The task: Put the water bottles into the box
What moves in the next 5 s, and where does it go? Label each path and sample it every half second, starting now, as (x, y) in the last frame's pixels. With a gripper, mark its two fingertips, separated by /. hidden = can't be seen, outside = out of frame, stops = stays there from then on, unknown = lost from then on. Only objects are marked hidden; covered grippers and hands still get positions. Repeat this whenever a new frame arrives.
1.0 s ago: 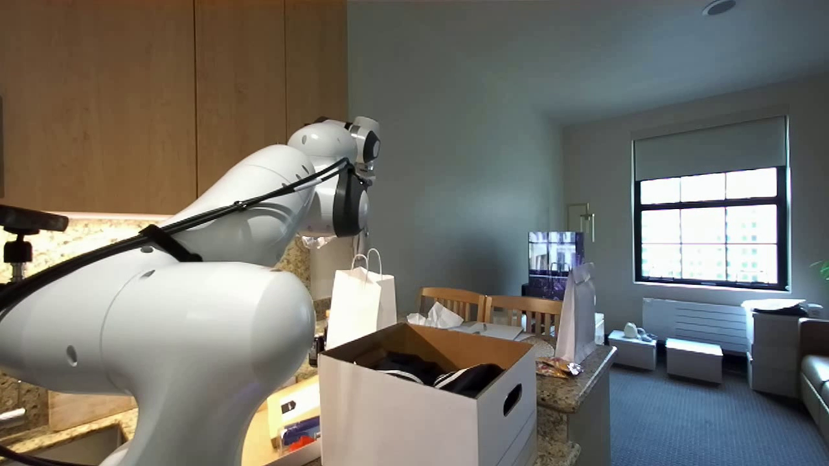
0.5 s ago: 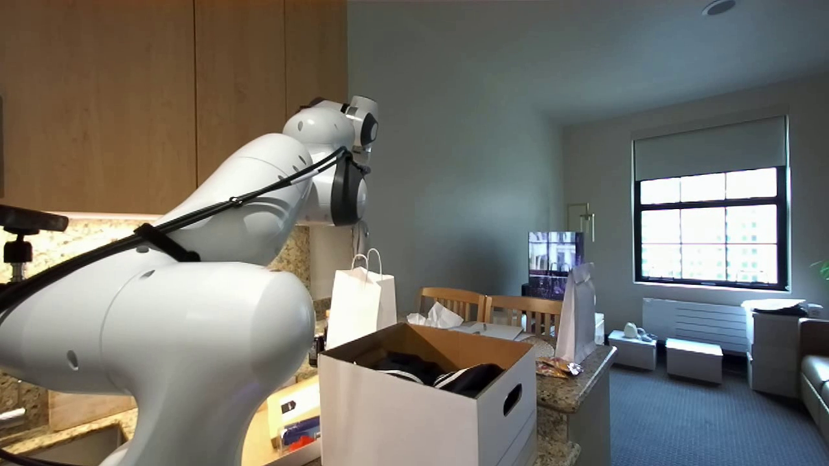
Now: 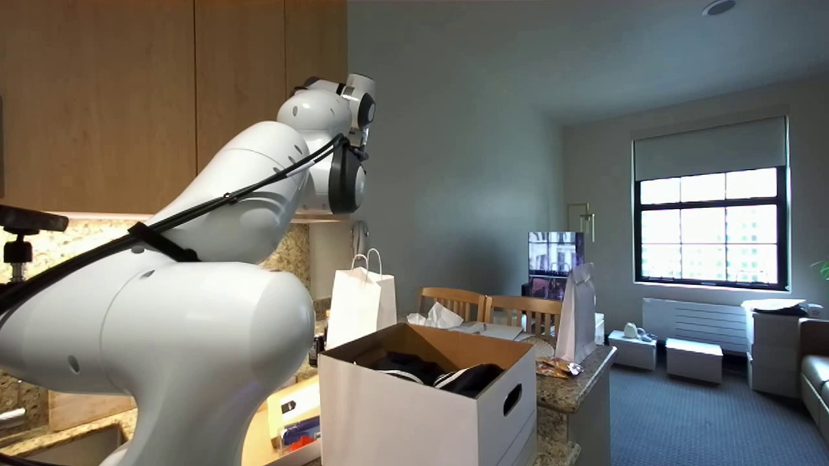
clear water bottle with blue cap: hidden hidden hidden hidden (390, 145) (415, 149) (422, 190) (415, 250) (408, 310) (426, 351) (452, 384)
gripper: (343, 198)/(345, 198) (349, 178)/(351, 178) (358, 154)/(361, 154) (359, 148)/(361, 148) (385, 154)/(387, 153) (431, 146)/(433, 145) (425, 142)/(428, 142) (394, 127)/(397, 128) (386, 121)/(411, 126) (396, 126)/(440, 128) (398, 130)/(441, 127)

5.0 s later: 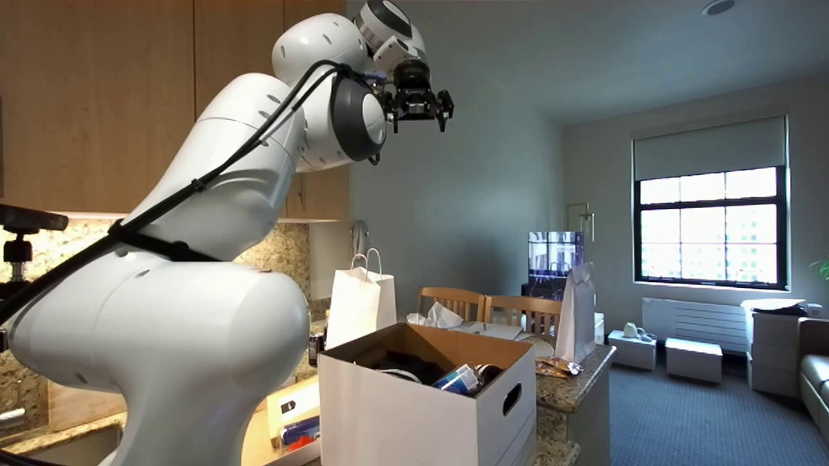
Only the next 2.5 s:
gripper: (398, 130)/(441, 127) (388, 153)/(422, 145) (372, 172)/(399, 162) (358, 169)/(383, 160) (406, 147)/(433, 135) (470, 117)/(501, 99)

